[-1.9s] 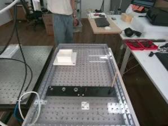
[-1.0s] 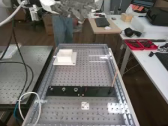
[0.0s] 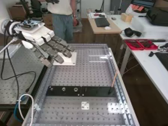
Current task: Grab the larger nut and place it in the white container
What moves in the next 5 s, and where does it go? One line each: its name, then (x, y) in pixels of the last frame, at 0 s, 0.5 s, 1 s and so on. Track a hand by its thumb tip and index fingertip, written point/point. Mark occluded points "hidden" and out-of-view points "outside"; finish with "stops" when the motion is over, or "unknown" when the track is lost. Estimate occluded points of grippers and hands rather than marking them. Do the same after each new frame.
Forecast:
white and grey robot hand: (51, 66)/(62, 62) (48, 83)/(57, 82) (47, 91)/(55, 91) (48, 98)/(56, 99) (49, 102)/(58, 103) (49, 104)/(59, 105) (50, 106)/(59, 107) (50, 107)/(59, 109) stops
human hand in black glove on the left: (58, 1)/(57, 3) (58, 7)/(59, 9) (58, 11)/(60, 13) (59, 13)/(60, 16) (59, 15)/(60, 18) (59, 15)/(59, 19) (60, 16)/(59, 19) stops

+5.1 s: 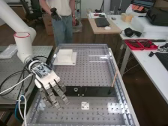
white and grey robot hand: (50, 107)/(59, 109) (50, 107)/(59, 109) (51, 106)/(60, 109) (52, 106)/(62, 108) (58, 96)/(67, 96) (67, 79)/(75, 78) (76, 63)/(84, 59) (78, 55)/(84, 50) (75, 53)/(79, 48) stops
human hand in black glove on the left: (60, 17)/(60, 20) (60, 17)/(60, 21) (60, 16)/(61, 19) (60, 16)/(61, 18) (61, 13)/(62, 15) (61, 9)/(63, 11) (62, 6)/(64, 7) (61, 5)/(64, 7) (59, 7)/(62, 8) stops
bare human hand on the right: (73, 25)/(74, 26) (73, 25)/(74, 26) (73, 25)/(74, 26) (73, 25)/(74, 26) (73, 24)/(74, 26) (72, 24)/(74, 25) (72, 24)/(73, 25) (69, 23)/(70, 25) (65, 23)/(66, 25) stops

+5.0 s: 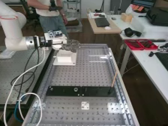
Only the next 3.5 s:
white and grey robot hand: (75, 52)/(78, 47) (75, 52)/(78, 48) (74, 54)/(78, 50) (73, 51)/(78, 47) (71, 44)/(78, 37) (75, 46)/(86, 36) (80, 57)/(92, 48) (82, 55)/(93, 46)
human hand in black glove on the left: (60, 7)/(62, 8) (60, 8)/(63, 9) (59, 7)/(62, 9) (58, 0)/(61, 1) outside outside outside outside
bare human hand on the right: (64, 23)/(66, 24) (64, 23)/(66, 25) (65, 23)/(66, 25) (65, 24)/(67, 25) (79, 22)/(82, 24) (96, 23)/(102, 21) (96, 24)/(102, 22) (88, 24)/(91, 24)

